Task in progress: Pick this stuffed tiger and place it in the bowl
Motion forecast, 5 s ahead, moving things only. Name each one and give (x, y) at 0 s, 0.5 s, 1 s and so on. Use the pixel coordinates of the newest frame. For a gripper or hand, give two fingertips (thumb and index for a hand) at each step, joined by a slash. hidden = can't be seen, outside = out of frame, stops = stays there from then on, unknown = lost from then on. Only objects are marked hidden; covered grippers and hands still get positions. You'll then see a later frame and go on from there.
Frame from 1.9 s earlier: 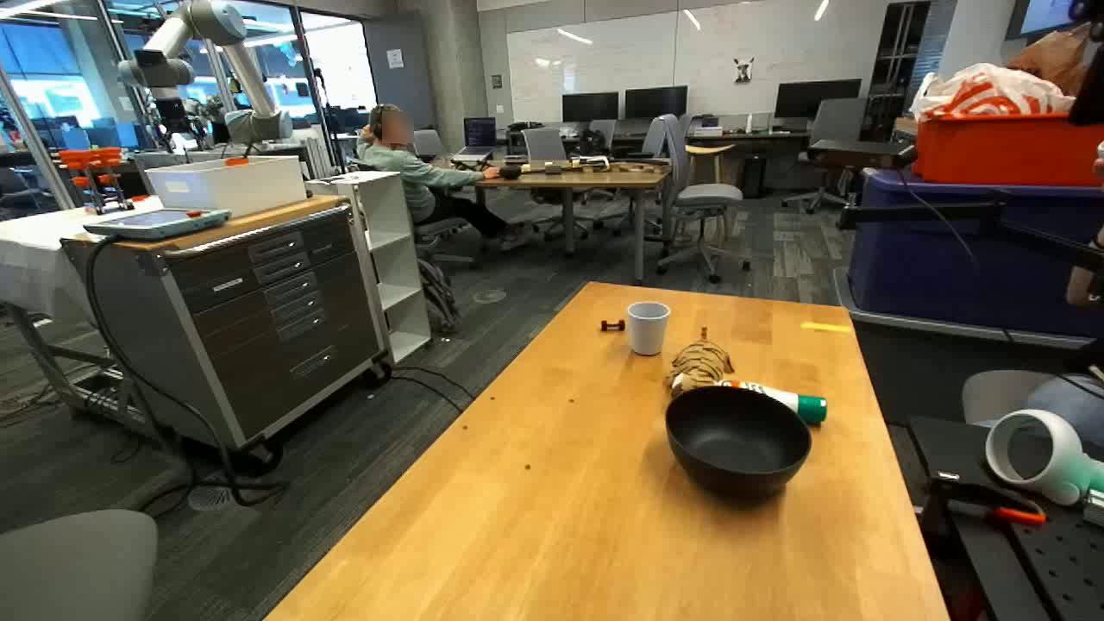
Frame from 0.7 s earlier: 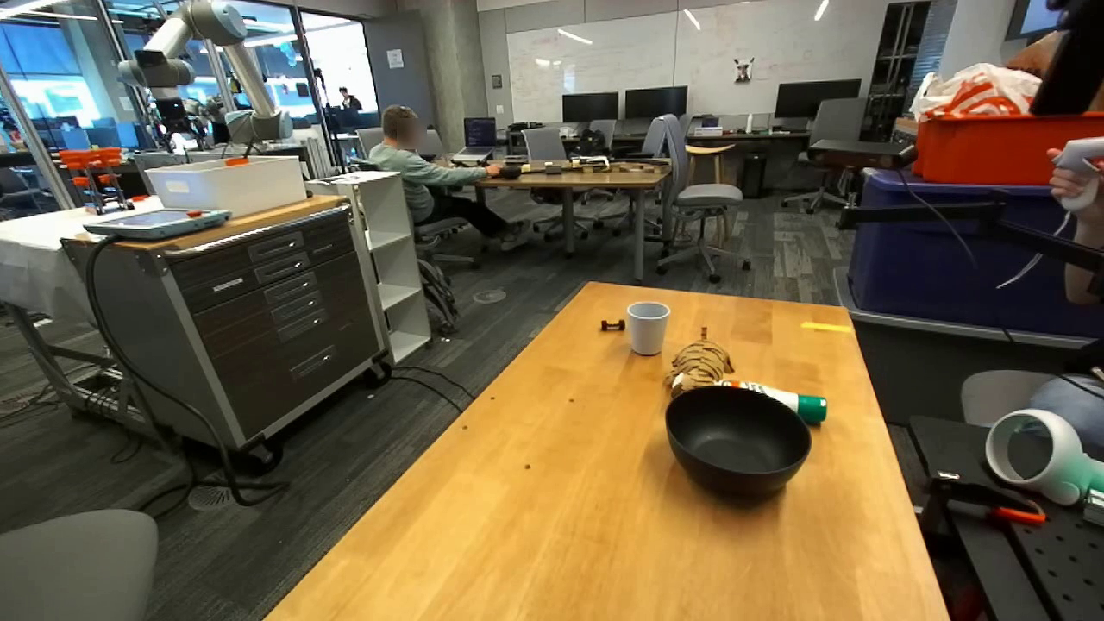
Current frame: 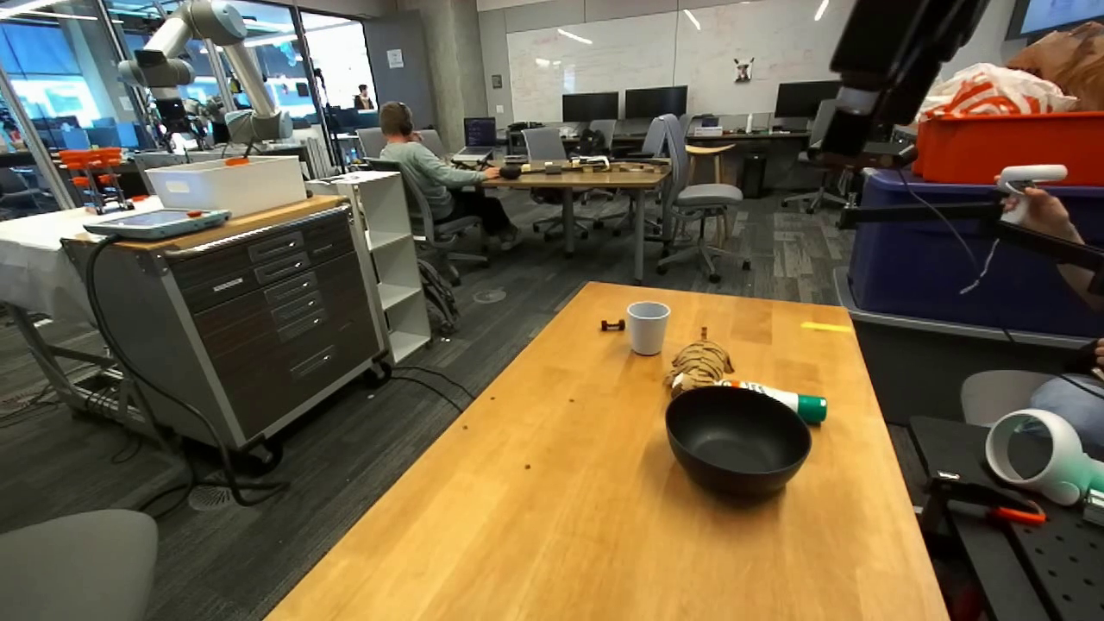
white VR controller: (1026, 186) (991, 209) (967, 223) (958, 204) (954, 175) (1051, 60) (1046, 72) (1003, 110) (989, 140) (998, 153) (999, 158)
human hand: (1026, 190)/(1004, 185) (992, 214)/(968, 220) (970, 222)/(947, 228) (962, 206)/(938, 209) (960, 181)/(934, 181) (1056, 61)/(1031, 63) (1051, 73)/(1024, 61) (1011, 113)/(983, 103) (996, 143)/(964, 136) (1003, 156)/(971, 151) (1005, 162)/(971, 159)
gripper: (887, 118)/(835, 149) (822, 160)/(749, 178) (785, 208)/(712, 220) (756, 223)/(685, 234) (735, 229)/(666, 242) (727, 229)/(659, 242) (732, 253)/(664, 266) (729, 290)/(664, 299) (720, 318)/(660, 330) (721, 344)/(665, 360) (727, 358)/(673, 379)

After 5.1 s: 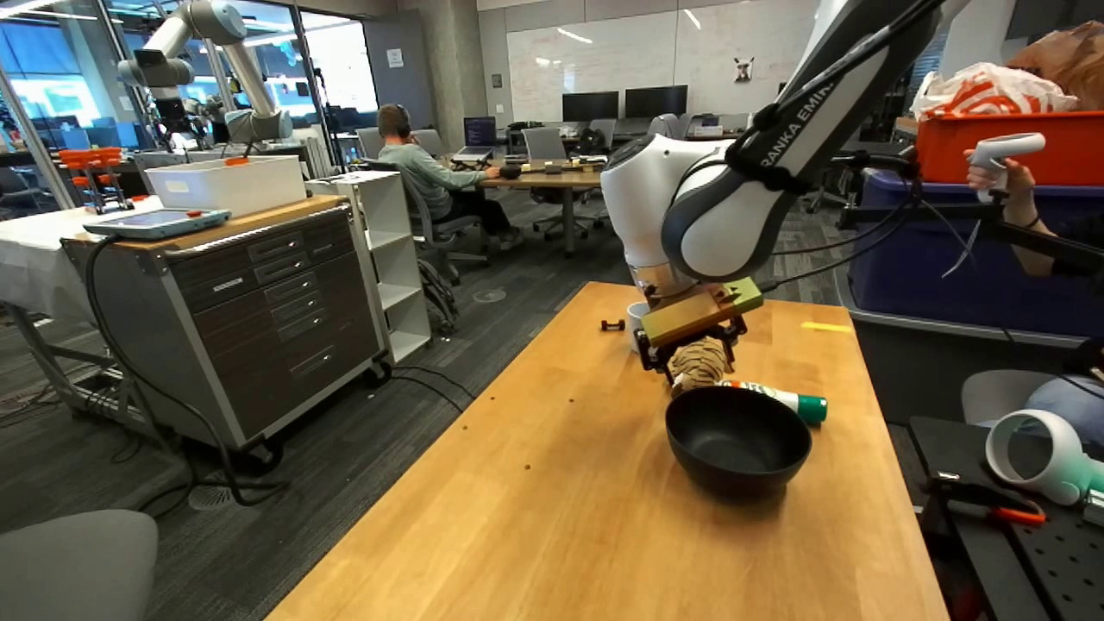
stuffed tiger: (700, 369) (701, 369) (702, 369) (699, 368) (684, 362) (668, 356) (643, 342) (636, 330) (677, 321) (717, 337) (744, 370)
white VR controller: (999, 159) (996, 162) (992, 161) (989, 155) (990, 135) (994, 115) (1021, 81) (1032, 74) (1004, 106) (978, 141) (964, 171)
human hand: (1006, 162)/(971, 160) (1003, 166)/(969, 164) (999, 166)/(966, 165) (996, 159)/(963, 160) (996, 142)/(964, 142) (999, 124)/(968, 122) (1026, 93)/(997, 92) (1037, 84)/(1008, 80) (1009, 107)/(980, 104) (982, 138)/(955, 137) (967, 168)/(940, 169)
gripper: (728, 359)/(673, 380) (729, 370)/(685, 390) (717, 382)/(704, 388) (714, 381)/(708, 384) (695, 370)/(692, 372) (673, 358)/(670, 359) (650, 340)/(647, 341) (641, 308)/(638, 308) (704, 296)/(702, 296) (752, 290)/(750, 289) (777, 334)/(775, 333)

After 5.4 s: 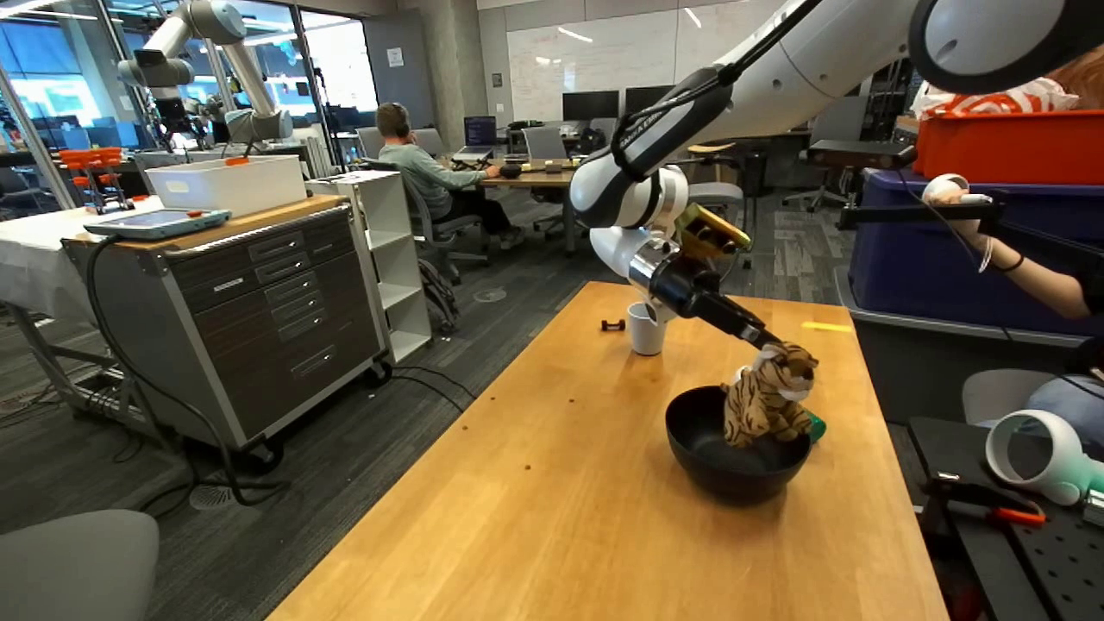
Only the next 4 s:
stuffed tiger: (766, 397) (758, 406) (749, 416) (741, 425) stops
white VR controller: (952, 195) (950, 207) (947, 218) (945, 229) (947, 218) (971, 192) (1022, 139) (1068, 115) (1086, 129)
human hand: (954, 193)/(928, 195) (949, 204)/(922, 206) (943, 214)/(916, 217) (938, 224)/(911, 228) (938, 218)/(909, 223) (966, 189)/(936, 195) (1013, 139)/(980, 144) (1069, 118)/(1038, 112) (1090, 132)/(1062, 122)
gripper: (782, 352)/(781, 351) (763, 357)/(762, 356) (756, 377)/(755, 376) (758, 387)/(755, 386) (760, 389)/(738, 381) (751, 380)/(716, 370) (713, 369)/(678, 364) (660, 356)/(622, 360) (634, 359)/(594, 374)

